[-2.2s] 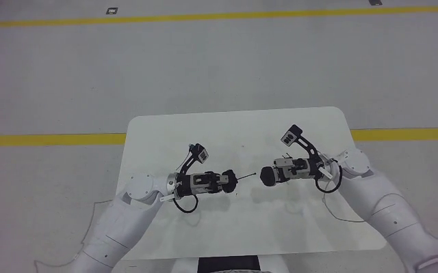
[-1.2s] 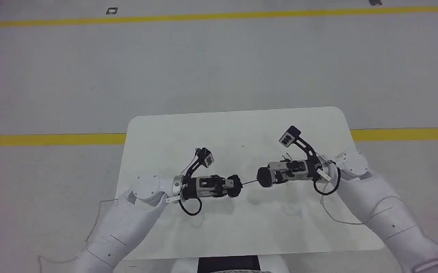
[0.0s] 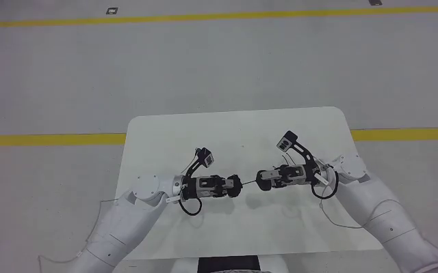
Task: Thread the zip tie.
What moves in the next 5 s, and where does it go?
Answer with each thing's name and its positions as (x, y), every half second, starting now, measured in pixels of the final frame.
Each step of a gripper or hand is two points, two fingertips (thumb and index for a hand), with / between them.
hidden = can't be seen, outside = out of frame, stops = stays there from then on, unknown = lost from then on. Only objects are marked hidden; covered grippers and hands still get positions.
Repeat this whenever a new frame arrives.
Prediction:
robot's left gripper: (243, 183)/(242, 183) (243, 183)/(242, 183) (243, 183)/(242, 183) (243, 183)/(242, 183) (243, 183)/(242, 183) (243, 183)/(242, 183) (243, 183)/(242, 183) (245, 186)/(244, 179) (250, 187)/(250, 182) (254, 187)/(254, 186) (256, 186)/(256, 185)
robot's right gripper: (262, 176)/(257, 182) (260, 178)/(257, 182) (258, 180)/(258, 181) (259, 179)/(257, 181) (258, 179)/(257, 180) (258, 178)/(257, 179) (258, 178)/(258, 178) (258, 178)/(258, 178) (256, 180)/(256, 180) stops

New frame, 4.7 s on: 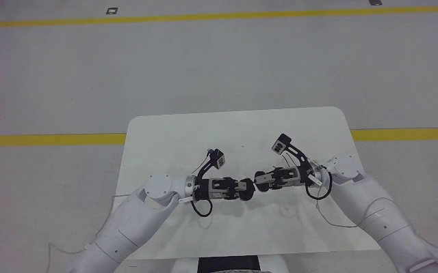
black zip tie: (246, 184) (245, 184) (243, 182) (243, 182) (240, 180) stops
robot's left gripper: (255, 187)/(255, 186) (255, 185)/(255, 184) (254, 182)/(254, 181) (253, 182)/(254, 181) (251, 179)/(251, 179) (243, 179)/(243, 179) (245, 181)/(245, 181) (247, 181)/(247, 181) stops
robot's right gripper: (255, 182)/(254, 182) (254, 183)/(254, 183) (254, 183)/(254, 183) (253, 183)/(253, 183) (256, 181)/(254, 184) (275, 162)/(266, 176) (270, 164)/(274, 169) (270, 162)/(280, 162) (277, 174)/(298, 159) (276, 175)/(299, 159) (274, 176)/(298, 158)

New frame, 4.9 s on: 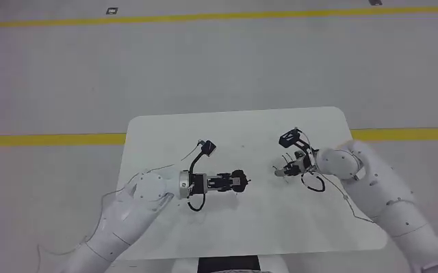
black zip tie: (288, 164) (288, 164) (288, 164) (288, 164) (288, 164) (287, 163) (287, 162) (285, 158) (283, 157) (280, 152) (283, 152)
robot's right gripper: (274, 175)/(299, 158) (276, 179)/(301, 160) (282, 173)/(294, 165) (283, 170)/(291, 165) (283, 167)/(290, 164) (284, 167)/(289, 164) (286, 164)/(287, 163) (283, 159)/(283, 159) (281, 158)/(281, 158) (277, 152)/(277, 152) (281, 152)/(281, 152)

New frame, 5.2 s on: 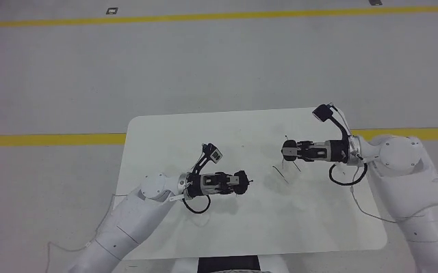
black zip tie: (284, 152) (280, 152) (276, 152) (277, 150) (279, 147) (274, 156) (271, 160) (267, 159) (264, 161) (263, 162) (261, 163)
robot's right gripper: (281, 152)/(281, 152) (277, 151)/(277, 150) (273, 152)/(273, 152) (272, 149)/(272, 149) (275, 146)/(275, 146) (270, 157)/(270, 157) (268, 162)/(268, 162) (265, 157)/(265, 157) (261, 162)/(261, 161) (259, 162)/(259, 162) (258, 163)/(258, 163)

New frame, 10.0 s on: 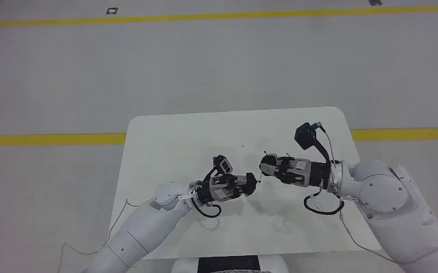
black zip tie: (248, 183) (248, 182) (249, 183) (248, 182) (247, 182) (246, 181) (245, 181) (245, 180) (244, 179) (243, 177) (237, 170)
black zip tie: (262, 167) (262, 169) (261, 170) (260, 172) (260, 173) (259, 174) (258, 174) (258, 173) (256, 170) (255, 167) (247, 158)
robot's left gripper: (257, 179)/(257, 179) (257, 178)/(257, 178) (258, 178)/(258, 178) (259, 180)/(259, 179) (257, 177)/(257, 177) (256, 177)/(256, 177) (255, 176)/(255, 175) (254, 177)/(254, 176) (254, 175)/(253, 175) (252, 173)/(251, 173) (245, 165)/(245, 165)
robot's right gripper: (259, 167)/(259, 167) (258, 169)/(258, 169) (257, 171)/(257, 171) (256, 171)/(256, 170) (256, 173)/(256, 173) (256, 173)/(256, 173) (255, 175)/(255, 174) (254, 177)/(256, 171) (260, 185)/(270, 158) (265, 185)/(273, 158) (276, 169)/(275, 155)

